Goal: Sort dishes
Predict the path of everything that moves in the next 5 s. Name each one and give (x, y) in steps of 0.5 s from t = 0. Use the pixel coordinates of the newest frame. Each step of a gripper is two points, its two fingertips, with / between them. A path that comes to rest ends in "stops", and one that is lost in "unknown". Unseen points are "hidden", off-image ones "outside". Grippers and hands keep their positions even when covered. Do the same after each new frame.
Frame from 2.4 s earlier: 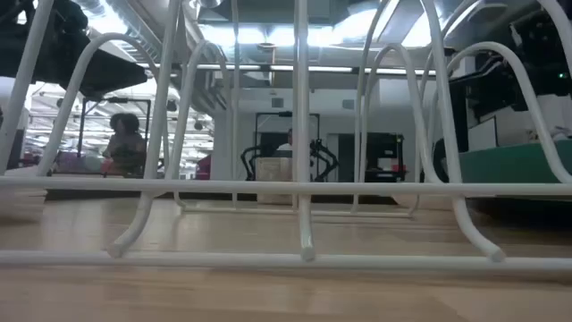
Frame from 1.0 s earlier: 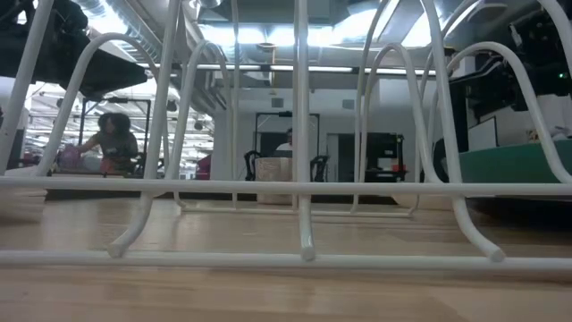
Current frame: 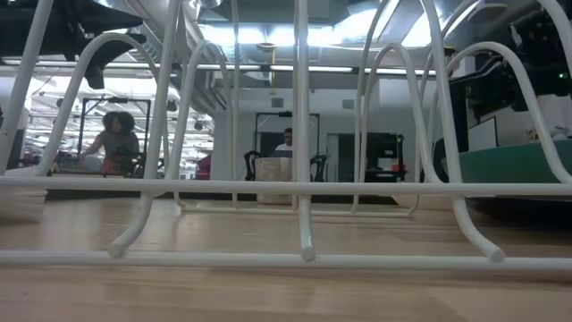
robot's left gripper: (145, 35)/(142, 21) (158, 32)/(154, 14) outside outside outside (392, 24)/(399, 9) outside outside outside outside (220, 13)/(229, 9)
robot's right gripper: (445, 81)/(444, 79) (446, 85)/(445, 83) (446, 90)/(445, 88) (446, 92)/(445, 89) (446, 92)/(445, 89) (447, 93)/(445, 90) (448, 99)/(447, 96) stops

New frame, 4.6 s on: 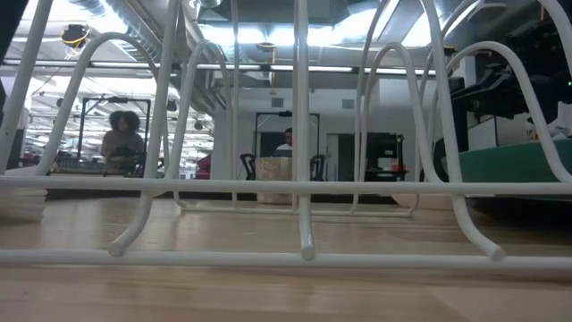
white wire dish rack: (299, 125) (287, 130) (276, 135) (268, 139) (263, 141) stops
robot's left gripper: outside (226, 16)/(229, 15) (247, 42)/(247, 42) (253, 74)/(253, 74) (250, 84)/(250, 84) (246, 82)/(256, 80) (246, 62)/(259, 57) outside outside outside (540, 142)/(551, 116)

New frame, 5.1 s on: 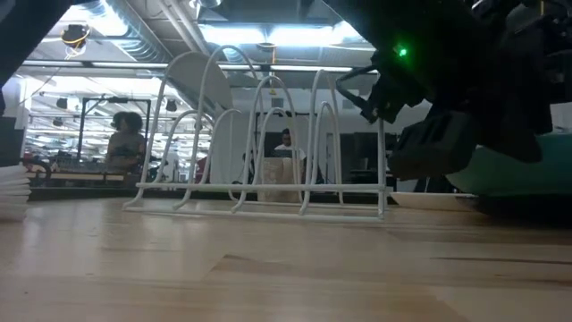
green plate: (551, 165) (544, 172) (540, 177) (539, 171) (537, 126) (523, 48) hidden (299, 0) (293, 30) (271, 44) (270, 39)
robot's left gripper: (533, 144)/(543, 120) (503, 172)/(512, 151) (477, 191)/(486, 177) (500, 182)/(501, 181) (530, 136)/(531, 135) (396, 20)/(397, 20) outside outside (258, 31)/(258, 31) (221, 44)/(221, 44) (216, 32)/(216, 32)
robot's right gripper: (460, 94)/(453, 97) (460, 94)/(453, 97) (460, 94)/(453, 97) (460, 94)/(453, 97) (469, 45)/(461, 50) outside (503, 6)/(492, 10) (503, 14)/(492, 18) (501, 17)/(491, 21) (497, 23)/(488, 26) (488, 38)/(481, 40)

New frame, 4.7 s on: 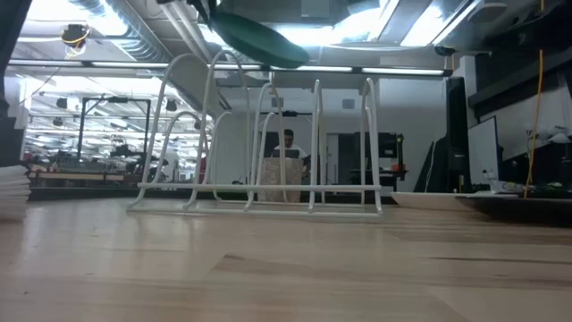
green plate: (259, 39) (277, 39) (296, 18) (299, 5) (300, 0) (298, 0) (300, 0) (306, 0) (307, 0) (304, 0) (303, 2)
robot's left gripper: (214, 33)/(214, 33) (232, 34)/(232, 34) (242, 18)/(242, 18) outside outside outside outside outside outside outside outside
robot's right gripper: (492, 33)/(484, 35) (487, 37)/(481, 40) outside outside outside outside outside outside outside outside outside

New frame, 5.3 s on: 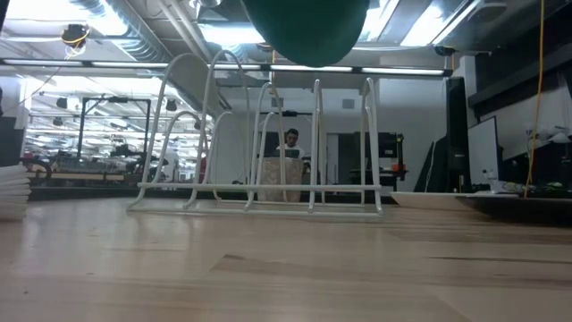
green plate: (305, 6) (298, 23) (288, 0) (238, 7) (226, 57) (206, 110) (216, 120) (207, 123) (202, 125) stops
robot's right gripper: outside outside outside outside outside (232, 53)/(231, 53) (229, 49)/(227, 40) (234, 50)/(231, 44) (257, 32)/(252, 27) (351, 26)/(345, 22) (460, 76)/(451, 78)

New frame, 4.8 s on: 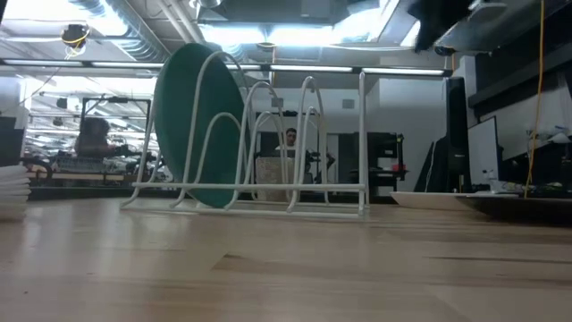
cream plate: (447, 200) (447, 200) (447, 200) (447, 200) (447, 200) (448, 199) (449, 198) (442, 196) (423, 182) (423, 174) (416, 139)
robot's right gripper: (428, 45)/(419, 48) (467, 135)/(458, 134) (446, 169)/(442, 166) (450, 186)/(448, 182) (452, 192)/(452, 187) (451, 197)/(452, 190) (457, 204)/(457, 200) (446, 198)/(446, 197) (421, 168)/(421, 168) (429, 150)/(429, 150) (426, 103)/(426, 103)

